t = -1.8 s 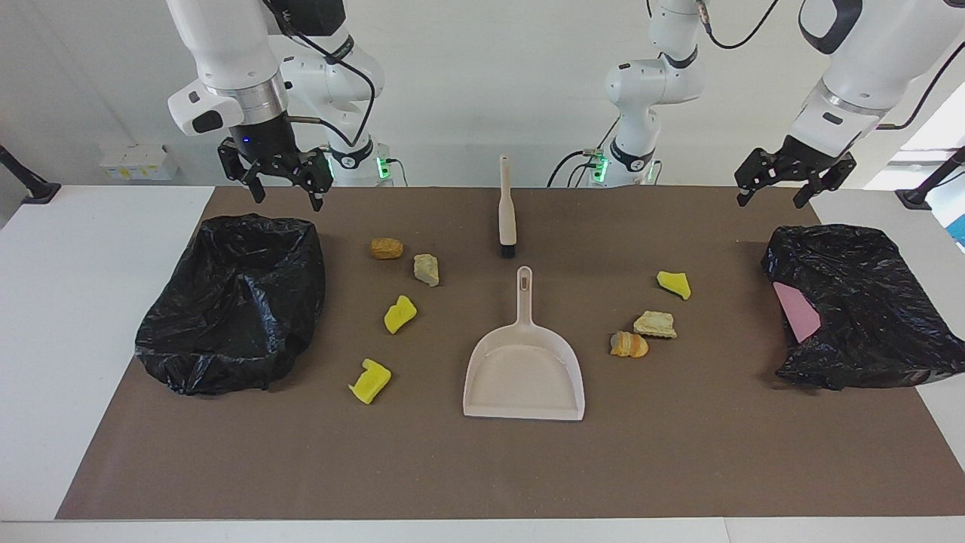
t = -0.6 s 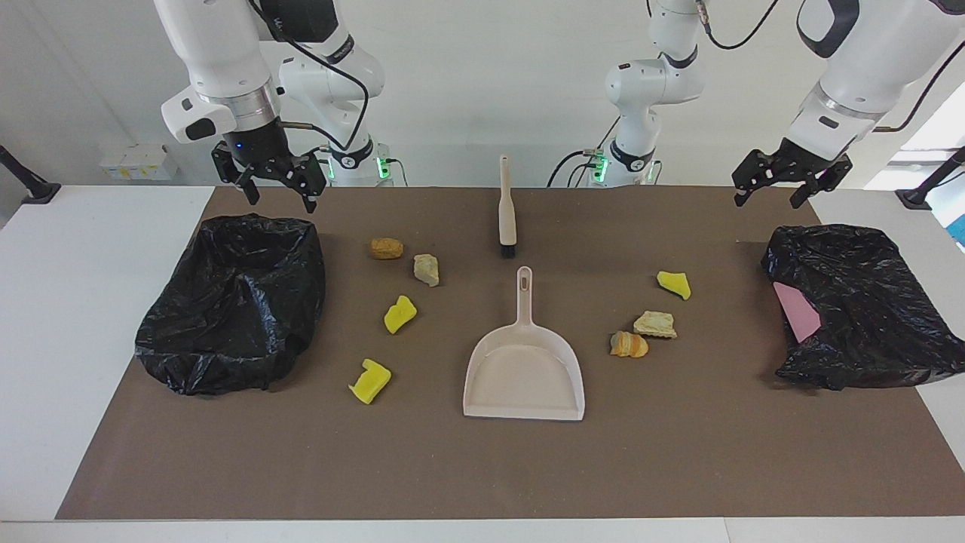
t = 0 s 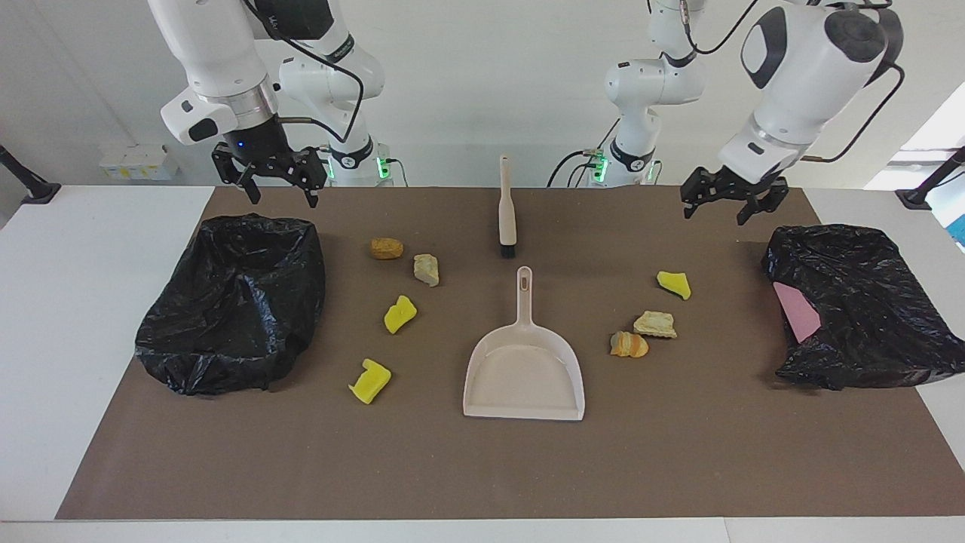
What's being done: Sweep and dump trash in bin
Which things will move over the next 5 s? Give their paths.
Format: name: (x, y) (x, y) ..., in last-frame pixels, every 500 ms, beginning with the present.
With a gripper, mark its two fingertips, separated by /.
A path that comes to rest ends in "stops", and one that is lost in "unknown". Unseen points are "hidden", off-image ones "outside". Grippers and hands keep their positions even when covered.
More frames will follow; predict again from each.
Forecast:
beige dustpan: (523, 363) (523, 363) (523, 363) (523, 363) (523, 363) (523, 363) (523, 363) (523, 363) (523, 363) (534, 365) (542, 367)
beige hand brush: (507, 213) (507, 213) (507, 213) (507, 213) (507, 213) (520, 217) (579, 236) (646, 252) (688, 256) (689, 272) (683, 294)
yellow sponge wedge: (674, 284) (674, 284) (674, 284) (674, 284) (674, 284) (674, 284) (674, 284) (674, 284) (674, 284) (665, 288) (653, 295)
robot's left gripper: (689, 216)/(737, 221) (608, 222)/(651, 232) (532, 211)/(569, 218) (489, 190)/(523, 195) (496, 191)/(515, 193) (512, 196)/(522, 196) (576, 216)/(586, 214) (637, 235)/(646, 231) (671, 234)/(679, 230) (664, 260)/(673, 258) (665, 274)/(675, 273)
robot's right gripper: (259, 201)/(313, 204) (253, 201)/(306, 205) (255, 201)/(308, 204) (286, 227)/(340, 228) (406, 288)/(454, 290) (481, 310)/(527, 312) (512, 308)/(555, 309) (506, 308)/(545, 310) (517, 309)/(530, 310) (515, 308)/(529, 306) (495, 322)/(506, 315)

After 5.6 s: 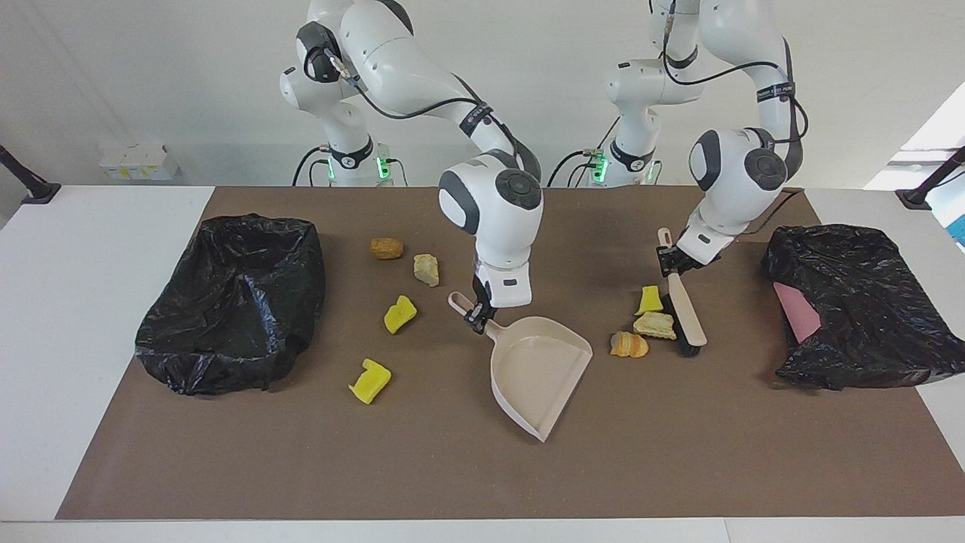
beige dustpan: (534, 368) (528, 353) (526, 344) (526, 342) (526, 342) (526, 342) (526, 342) (526, 342) (522, 342) (489, 341) (425, 325)
beige hand brush: (682, 302) (649, 302) (601, 308) (599, 316) (631, 335) (634, 344) (590, 334) (559, 327) (593, 325) (588, 295) (564, 255)
yellow sponge wedge: (650, 300) (621, 299) (569, 305) (551, 305) (545, 305) (543, 305) (541, 305) (537, 307) (537, 308) (508, 307) (451, 291)
flat beige chunk: (654, 324) (621, 323) (571, 330) (554, 332) (549, 332) (547, 332) (528, 330) (513, 328) (510, 329) (478, 326) (416, 309)
orange striped croissant piece: (629, 345) (617, 353) (591, 368) (587, 371) (587, 371) (587, 371) (561, 363) (534, 351) (534, 351) (502, 351) (439, 336)
robot's left gripper: (651, 275)/(661, 275) (627, 276)/(637, 275) (585, 285)/(595, 285) (563, 289)/(573, 289) (611, 306)/(620, 305) (606, 316)/(615, 315) (571, 306)/(581, 308) (551, 297)/(561, 299) (589, 288)/(599, 289) (562, 246)/(572, 245) (530, 210)/(540, 209)
robot's right gripper: (471, 336)/(477, 325) (472, 336)/(474, 324) (469, 333)/(470, 321) (468, 334)/(469, 322) (468, 334)/(468, 322) (468, 334)/(468, 322) (467, 334)/(467, 322) (467, 334)/(467, 322) (459, 337)/(460, 325) (393, 327)/(396, 314) (295, 291)/(300, 277)

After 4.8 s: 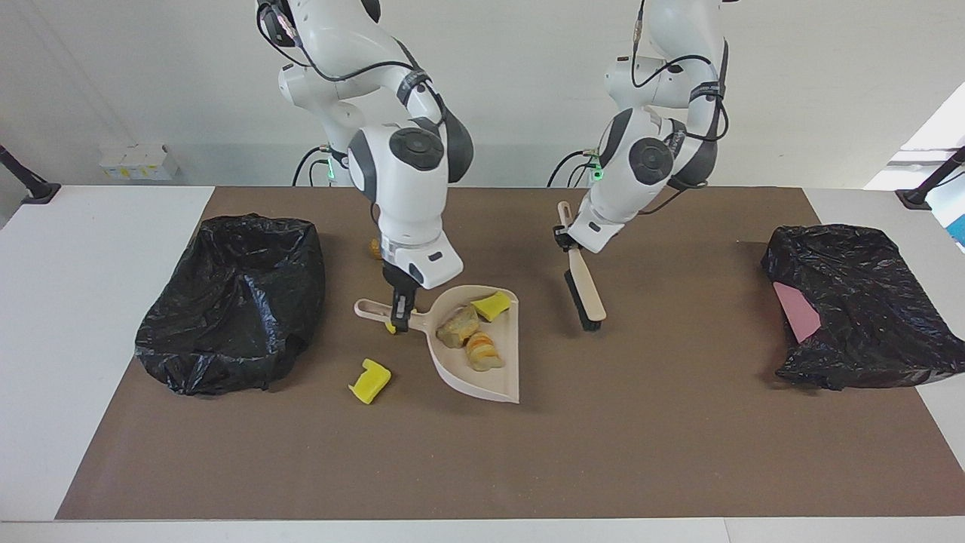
beige dustpan: (469, 339) (316, 284) (267, 267) (225, 255) (201, 247) (189, 235) (183, 232) (249, 271) (346, 325) (436, 366) (500, 375)
beige hand brush: (582, 278) (538, 228) stops
yellow sponge wedge: (490, 306) (349, 250) (301, 236) (262, 227) (254, 232) (270, 246) (271, 247) hidden hidden (271, 247) (271, 247)
flat beige chunk: (458, 324) (312, 269) (263, 253) (225, 243) (225, 248) (259, 267) (259, 267) hidden hidden (259, 267) (259, 267)
orange striped croissant piece: (482, 351) (336, 294) (288, 279) (250, 268) (247, 270) (279, 276) (279, 276) hidden hidden (279, 276) (279, 276)
robot's left gripper: (545, 222)/(555, 221) (523, 208)/(533, 206) (527, 229)/(562, 226) (585, 280)/(624, 277) (663, 279)/(707, 280) (707, 246)/(757, 247) (710, 243)/(760, 244) (726, 237)/(776, 237) stops
robot's right gripper: (343, 309)/(347, 296) (229, 266)/(236, 253) (164, 248)/(170, 236) (139, 238)/(142, 226) (138, 228)/(142, 215) (120, 204)/(124, 191) (110, 192)/(115, 180) (178, 222)/(188, 211) (281, 262)/(296, 255) (403, 302)/(419, 298) (489, 313)/(504, 312)

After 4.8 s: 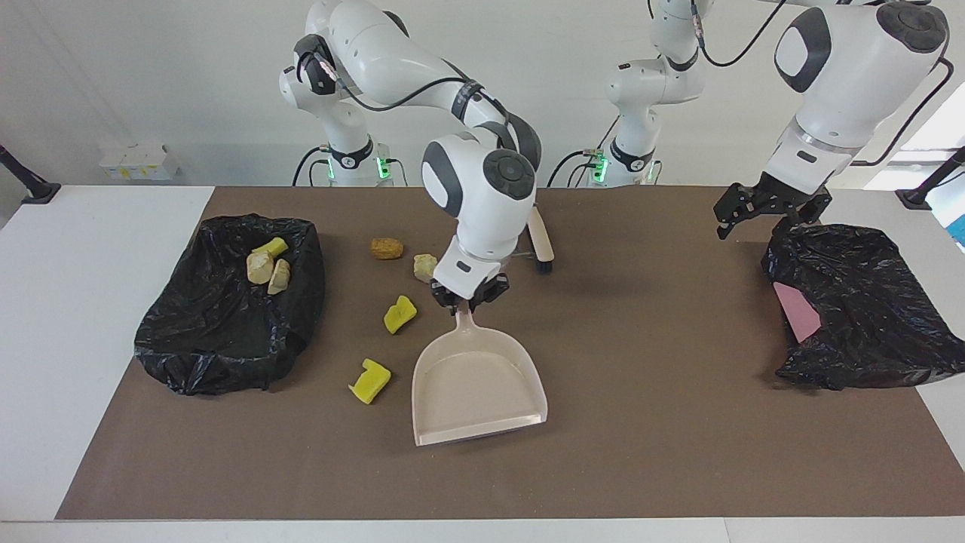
beige dustpan: (477, 379) (528, 371) (540, 368) stops
robot's left gripper: (724, 235)/(776, 236) (724, 235)/(776, 236) (724, 235)/(775, 236) (724, 235)/(776, 236) (724, 236)/(776, 236) (722, 243)/(773, 245) (677, 269)/(729, 275) (607, 297)/(655, 302) (542, 311)/(587, 315) (517, 310)/(556, 312) (527, 311)/(541, 312)
robot's right gripper: (454, 312)/(469, 310) (512, 310)/(527, 309) (522, 309)/(536, 308) (524, 311)/(538, 310) (522, 313)/(541, 312) (516, 301)/(554, 298) (514, 231)/(557, 227) (517, 196)/(555, 191) (518, 192)/(552, 187) (513, 190)/(542, 185) (522, 190)/(531, 189)

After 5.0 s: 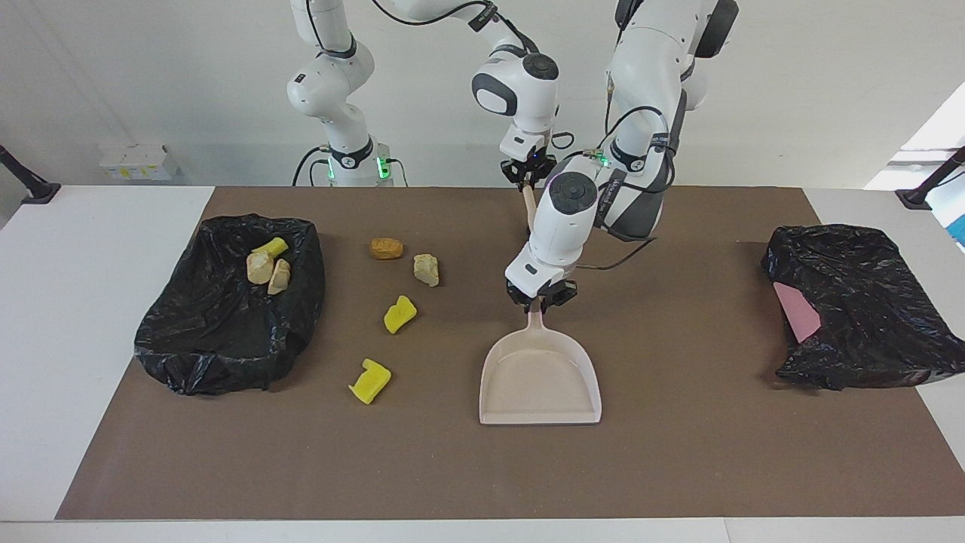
beige dustpan: (540, 370) (574, 377) (623, 356) (622, 325) (587, 294) (546, 279) (526, 273) (519, 273) (519, 274) (522, 277) (529, 282)
beige hand brush: (537, 228) (541, 229) (523, 237) (497, 238) (450, 242) (389, 237) (369, 223) (382, 227) (396, 251) (430, 269) (472, 265)
brown bread nugget: (386, 247) (386, 247) (386, 247) (386, 247) (386, 247) (386, 247) (386, 247) (387, 248) (405, 266) (442, 292) (481, 303)
small beige chunk: (425, 268) (425, 268) (425, 268) (425, 268) (425, 268) (425, 268) (425, 268) (425, 268) (433, 269) (459, 269) (492, 264)
rounded yellow sponge piece: (400, 314) (400, 314) (400, 314) (400, 314) (400, 314) (400, 314) (400, 314) (400, 314) (400, 314) (415, 319) (452, 327)
robot's left gripper: (527, 311)/(541, 312) (570, 310)/(585, 312) (649, 290)/(664, 297) (675, 281)/(685, 293) (645, 265)/(651, 277) (601, 255)/(604, 267) (578, 251)/(581, 261) (572, 250)/(575, 261) (572, 252)/(575, 263) (573, 254)/(577, 264) (578, 259)/(582, 269)
robot's right gripper: (522, 190)/(531, 189) (526, 190)/(536, 189) (516, 196)/(527, 196) (498, 194)/(508, 195) (469, 198)/(479, 202) (419, 197)/(427, 204) (406, 190)/(413, 198) (417, 196)/(424, 204) (428, 217)/(435, 224) (452, 234)/(461, 239) (487, 221)/(497, 223)

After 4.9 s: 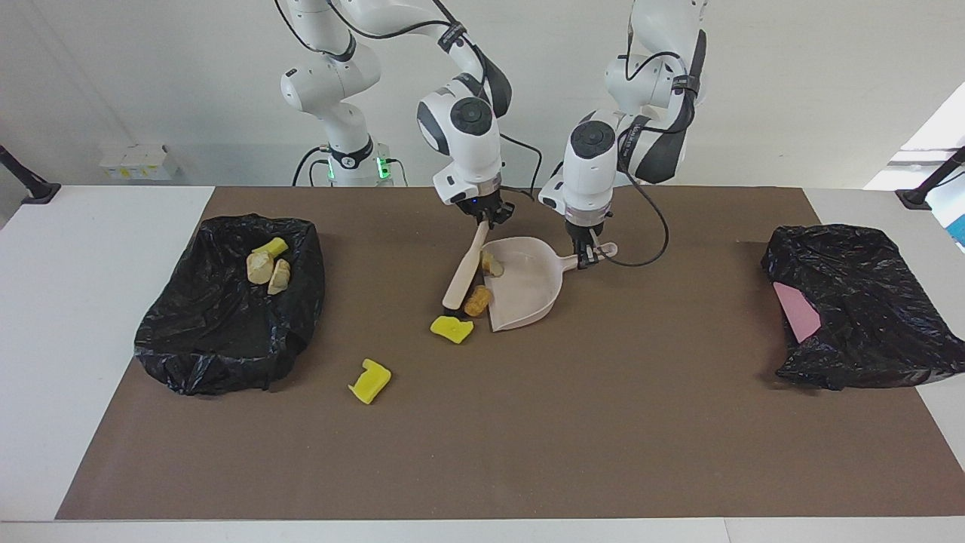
beige dustpan: (528, 281) (538, 291) (541, 295) (541, 296) (541, 297) (539, 297) (537, 296) (539, 296) (545, 298) stops
beige hand brush: (467, 267) (496, 254) (487, 265) (415, 311) (353, 353) (353, 366) (434, 340) (473, 311) (490, 289) (504, 271) (524, 253)
brown bread nugget: (478, 300) (494, 317) (500, 324) (502, 325) (503, 326) (502, 327) (503, 327) (513, 325) (531, 322) (547, 322) (547, 321)
small beige chunk: (490, 264) (505, 267) (505, 273) (503, 275) (502, 276) (500, 277) (498, 276) (503, 275) (513, 274) (525, 273) (527, 272)
rounded yellow sponge piece: (452, 327) (452, 327) (452, 327) (452, 327) (452, 327) (453, 327) (463, 318) (497, 297) (520, 293) (539, 292) (547, 289)
yellow sponge block: (369, 380) (369, 380) (369, 380) (369, 380) (369, 380) (385, 373) (449, 341) (487, 318) (507, 308) (521, 302) (526, 293)
robot's left gripper: (578, 258)/(581, 268) (586, 267)/(590, 277) (592, 269)/(596, 280) (593, 269)/(598, 279) (590, 265)/(596, 276) (587, 264)/(593, 274) (585, 262)/(591, 272) (585, 262)/(591, 272) (586, 265)/(592, 275) (601, 272)/(606, 283) (604, 276)/(609, 287)
robot's right gripper: (481, 224)/(491, 227) (501, 207)/(512, 209) (481, 214)/(493, 214) (404, 258)/(416, 257) (331, 299)/(344, 299) (328, 315)/(340, 314) (408, 290)/(419, 287) (464, 255)/(474, 251) (477, 237)/(488, 234) (487, 216)/(498, 215) (509, 206)/(520, 205)

